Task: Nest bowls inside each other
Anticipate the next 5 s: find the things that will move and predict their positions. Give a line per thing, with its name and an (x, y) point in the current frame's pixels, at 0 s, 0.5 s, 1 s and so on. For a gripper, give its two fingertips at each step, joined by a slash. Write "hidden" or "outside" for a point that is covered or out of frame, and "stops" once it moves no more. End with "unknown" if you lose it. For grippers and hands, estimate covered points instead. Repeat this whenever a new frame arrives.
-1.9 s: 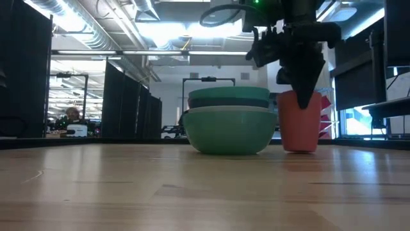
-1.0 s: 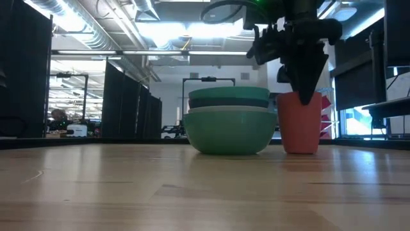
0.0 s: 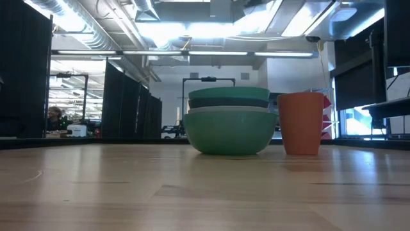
robot's left gripper: outside outside outside outside (106, 12)/(106, 12) (102, 20)/(102, 20) (93, 9)/(93, 9) (105, 65)/(105, 65) (105, 67)/(105, 67) (99, 39)/(99, 39) (99, 49)/(99, 49)
robot's right gripper: outside outside outside (325, 12)/(325, 12) (319, 33)/(318, 33) (319, 29)/(319, 29) (319, 29)/(319, 29) (319, 28)/(319, 28) (320, 40)/(320, 40) (342, 52)/(342, 52) (347, 68)/(347, 68)

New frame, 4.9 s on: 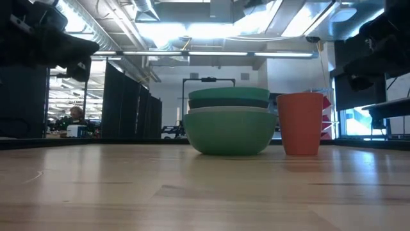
robot's right gripper: (348, 67)/(348, 67) (343, 70)/(343, 70) (339, 53)/(339, 53) (341, 12)/(341, 12) outside (336, 40)/(336, 40) (328, 49)/(328, 49) stops

